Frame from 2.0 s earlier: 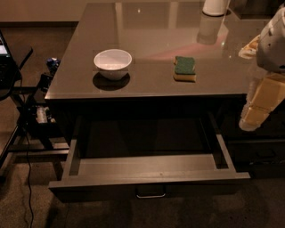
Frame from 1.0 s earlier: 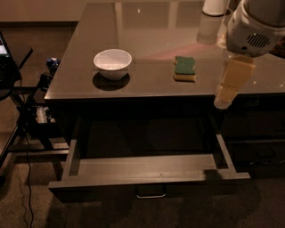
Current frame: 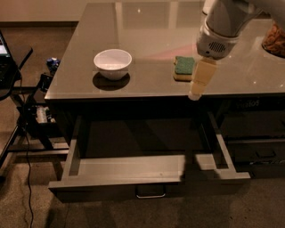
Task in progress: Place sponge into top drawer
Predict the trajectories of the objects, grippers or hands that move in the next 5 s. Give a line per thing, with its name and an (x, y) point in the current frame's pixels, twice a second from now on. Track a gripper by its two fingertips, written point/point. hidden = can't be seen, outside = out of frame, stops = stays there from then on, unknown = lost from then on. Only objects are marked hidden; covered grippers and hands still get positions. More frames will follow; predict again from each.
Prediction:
robot gripper with yellow fingers: (194, 97)/(197, 48) (190, 93)/(194, 47) (179, 80)/(184, 44) (178, 80)/(183, 44) (179, 81)/(183, 47) (181, 79)/(185, 47) (183, 78)/(185, 48) (186, 80)/(187, 49) (187, 82)/(187, 52) (186, 84)/(187, 56) (186, 84)/(187, 60)

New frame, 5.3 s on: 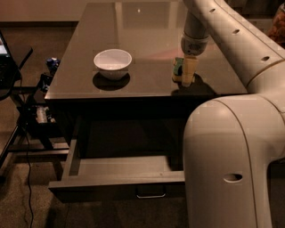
green and yellow sponge: (184, 70) (184, 72) (184, 72) (185, 72) (188, 73) (191, 75) (193, 80) (194, 85) (189, 96) (184, 107) (185, 117)
robot gripper with yellow fingers: (186, 85)/(187, 62) (186, 85)/(187, 64) (186, 85)/(187, 65) (187, 85)/(188, 65) (190, 86)/(191, 65) (193, 89)/(195, 67) (195, 94)/(197, 72) (195, 100)/(198, 77) (190, 111)/(192, 87) (185, 123)/(188, 99) (187, 132)/(189, 108)

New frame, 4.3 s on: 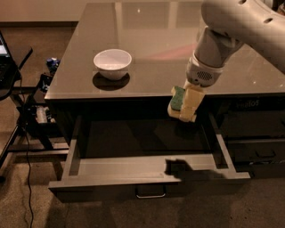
green and yellow sponge: (183, 104) (185, 114) (187, 123) (187, 135) (185, 142) (174, 149) (166, 151) (160, 151) (153, 151) (150, 151) (148, 150)
robot gripper with yellow fingers: (184, 120)/(187, 96) (186, 129)/(189, 105) (188, 139)/(190, 113) (188, 151)/(190, 126) (187, 158)/(189, 133) (174, 164)/(177, 140) (166, 165)/(169, 143) (159, 165)/(163, 143) (151, 164)/(157, 144) (148, 162)/(154, 143) (145, 160)/(152, 143)

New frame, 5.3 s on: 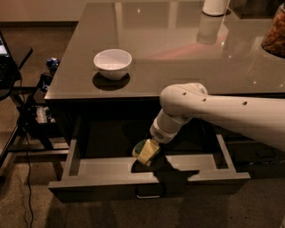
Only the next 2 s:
robot gripper with yellow fingers: (142, 162)/(149, 145) (141, 163)/(148, 146) (139, 164)/(147, 147) (140, 163)/(147, 145) (141, 162)/(147, 138)

